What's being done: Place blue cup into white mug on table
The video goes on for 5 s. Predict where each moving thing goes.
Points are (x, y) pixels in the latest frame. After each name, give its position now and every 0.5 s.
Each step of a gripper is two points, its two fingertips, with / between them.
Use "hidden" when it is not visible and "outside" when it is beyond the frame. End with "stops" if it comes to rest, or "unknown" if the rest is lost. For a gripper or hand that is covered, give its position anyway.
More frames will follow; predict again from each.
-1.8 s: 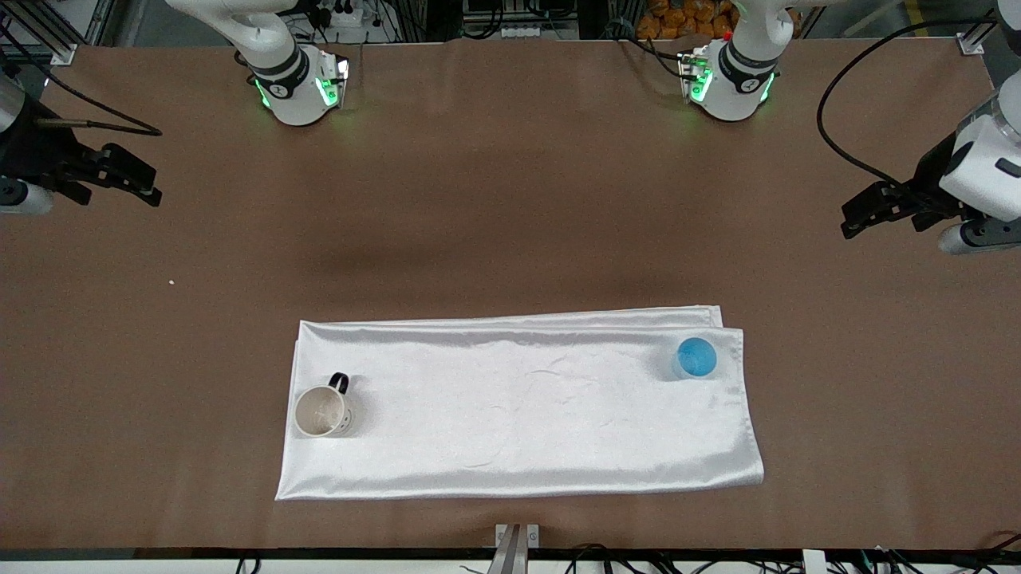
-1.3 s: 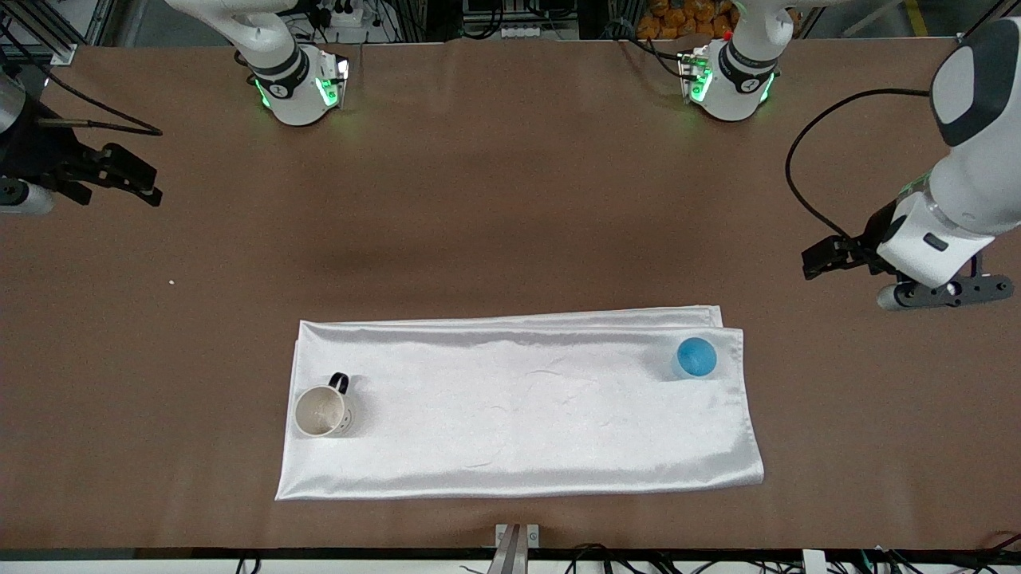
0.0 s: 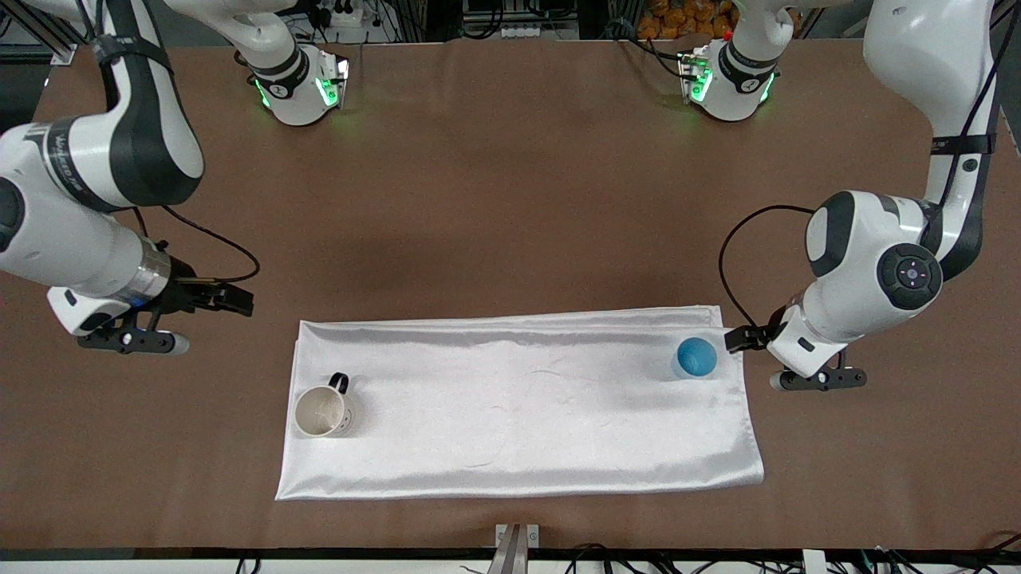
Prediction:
white mug with black handle: (324, 410) (324, 410) (324, 410) (324, 410) (323, 413) (320, 420) (317, 427) (316, 429) (322, 415) (338, 373) (367, 322)
blue cup: (696, 359) (696, 359) (696, 359) (696, 359) (696, 358) (698, 357) (700, 356) (705, 360) (707, 352) (699, 340) (668, 320)
robot's left gripper: (732, 350)/(780, 347) (712, 357)/(758, 356) (705, 357)/(750, 356) (700, 354)/(743, 353) (706, 355)/(728, 354) (713, 356)/(715, 356) (714, 357)/(715, 357) (720, 363)/(721, 363) (723, 356)/(725, 356) (716, 344)/(718, 344) (685, 322)/(687, 322)
robot's right gripper: (197, 307)/(249, 311) (241, 341)/(290, 346) (279, 371)/(324, 374) (289, 381)/(332, 386) (310, 386)/(352, 391) (311, 396)/(351, 401) (322, 402)/(336, 404) (329, 405)/(333, 406) (329, 388)/(334, 388) (347, 347)/(351, 347) (374, 299)/(378, 299)

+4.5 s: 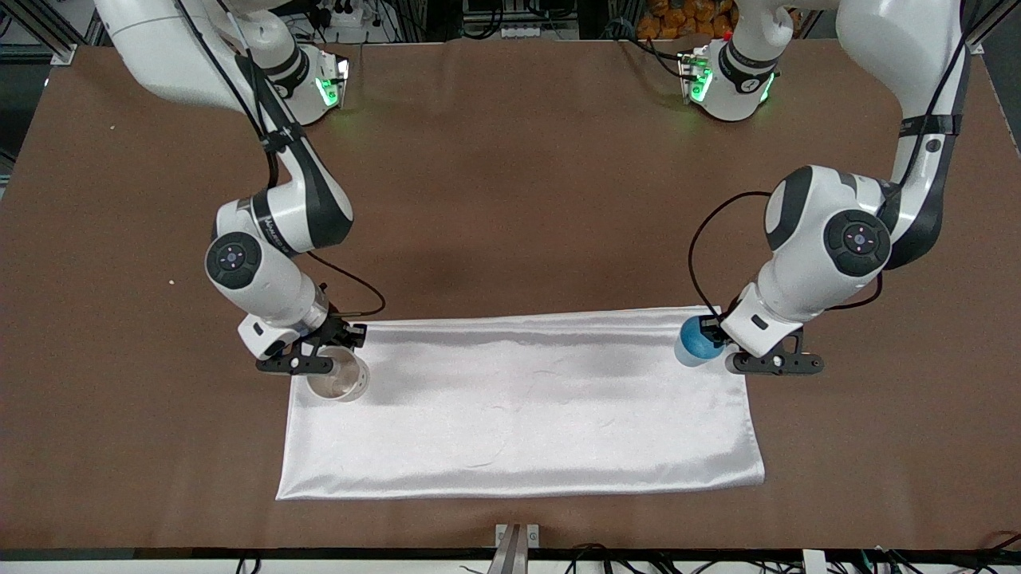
white mug with black handle: (338, 373) (367, 322) (420, 277) (462, 239) (483, 223) (493, 230) (496, 241) stops
blue cup: (699, 340) (668, 320) (653, 314) (640, 308) (638, 307) (640, 308) (640, 309) (624, 302) (566, 272) (520, 245) (495, 232)
robot's left gripper: (716, 344)/(718, 344) (685, 322)/(687, 322) (663, 313)/(665, 313) (654, 308)/(656, 308) (653, 308)/(655, 307) (655, 309)/(658, 309) (655, 309)/(657, 309) (646, 304)/(647, 304) (584, 269)/(586, 269) (531, 232)/(533, 231) (514, 219)/(515, 219)
robot's right gripper: (347, 347)/(351, 347) (374, 299)/(378, 299) (438, 253)/(443, 254) (477, 212)/(481, 212) (492, 199)/(495, 199) (502, 209)/(505, 210) (501, 219)/(516, 224) (479, 199)/(519, 212) (399, 258)/(444, 267) (292, 317)/(340, 319) (236, 344)/(285, 341)

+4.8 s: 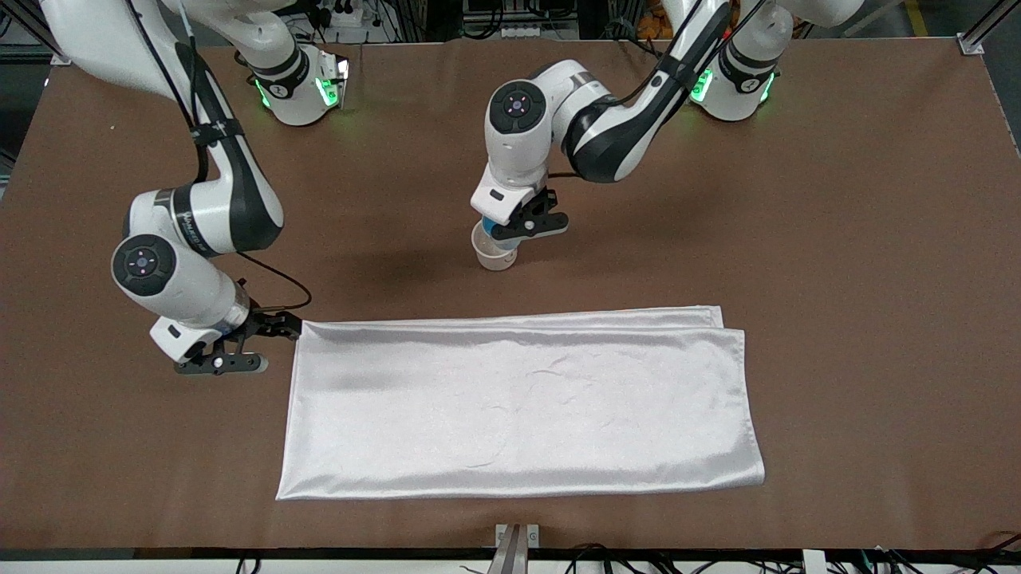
robot's left gripper: (518, 223)/(520, 222) (507, 223)/(508, 223) (490, 233)/(514, 228) (500, 259)/(547, 248) (577, 280)/(631, 270) (663, 293)/(720, 285) (762, 290)/(823, 285) (808, 269)/(870, 263) (828, 253)/(890, 246) (833, 242)/(897, 235) (836, 236)/(901, 230)
robot's right gripper: (243, 338)/(292, 336) (245, 352)/(293, 348) (226, 362)/(274, 356) (209, 353)/(259, 346) (155, 307)/(208, 299) (139, 278)/(196, 271) (115, 247)/(176, 244) (92, 209)/(150, 206) (76, 207)/(140, 208) (70, 204)/(135, 205) (62, 203)/(128, 204)

